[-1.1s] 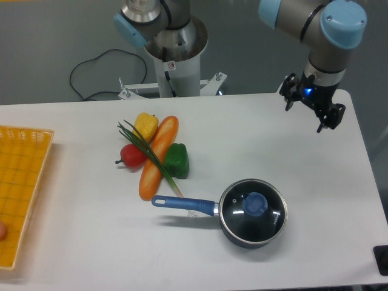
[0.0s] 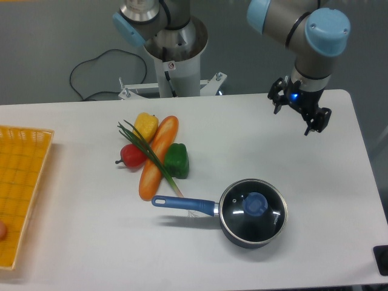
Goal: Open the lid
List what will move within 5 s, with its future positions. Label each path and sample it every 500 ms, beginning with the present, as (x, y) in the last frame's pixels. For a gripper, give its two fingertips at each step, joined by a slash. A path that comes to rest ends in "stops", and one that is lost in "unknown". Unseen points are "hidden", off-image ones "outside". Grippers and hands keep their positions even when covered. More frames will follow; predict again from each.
gripper: (306, 132)/(278, 113) (297, 146)/(268, 127) (291, 165)/(260, 148) (277, 187)/(246, 169) (275, 197)/(245, 178) (278, 206)/(247, 187) (276, 213)/(246, 193) (273, 217)/(243, 197) (271, 218)/(243, 198) (270, 216)/(242, 197) (267, 215)/(243, 198)

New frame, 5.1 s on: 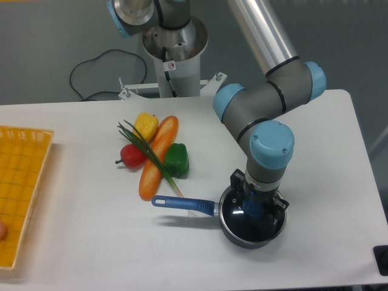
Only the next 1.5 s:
glass pot lid with blue knob: (253, 211) (252, 211) (253, 209) (255, 201)
gripper: (266, 215)/(244, 199) (263, 212)/(246, 200) (262, 211)/(246, 200) (263, 199)/(247, 188)

